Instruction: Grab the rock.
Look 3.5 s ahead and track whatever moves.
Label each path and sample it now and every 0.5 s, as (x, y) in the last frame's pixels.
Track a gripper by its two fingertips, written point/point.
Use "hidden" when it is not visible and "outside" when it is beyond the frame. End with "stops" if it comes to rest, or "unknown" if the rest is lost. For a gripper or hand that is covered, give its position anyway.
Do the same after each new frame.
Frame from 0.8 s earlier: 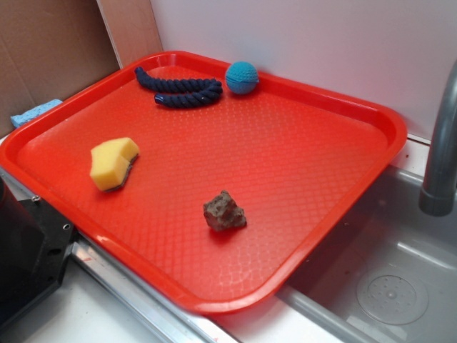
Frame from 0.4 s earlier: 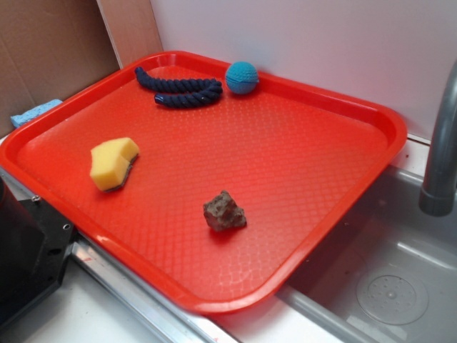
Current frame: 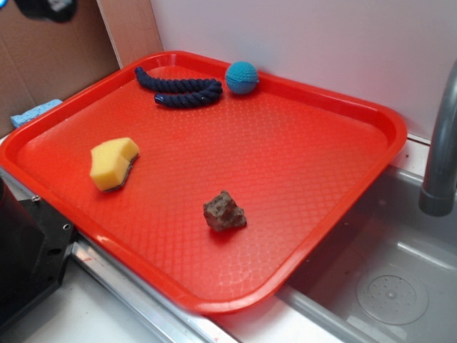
brown rock: (224, 212) (224, 212) (224, 212) (225, 213) (227, 215) (220, 198) (179, 111) (139, 23)
robot's right gripper: (4, 8)/(55, 17) (101, 74)/(162, 84) (173, 143)/(233, 156) (200, 191)/(258, 210) (208, 228)/(257, 248) (215, 229)/(252, 242) (186, 147)/(220, 155) (134, 40)/(170, 39)

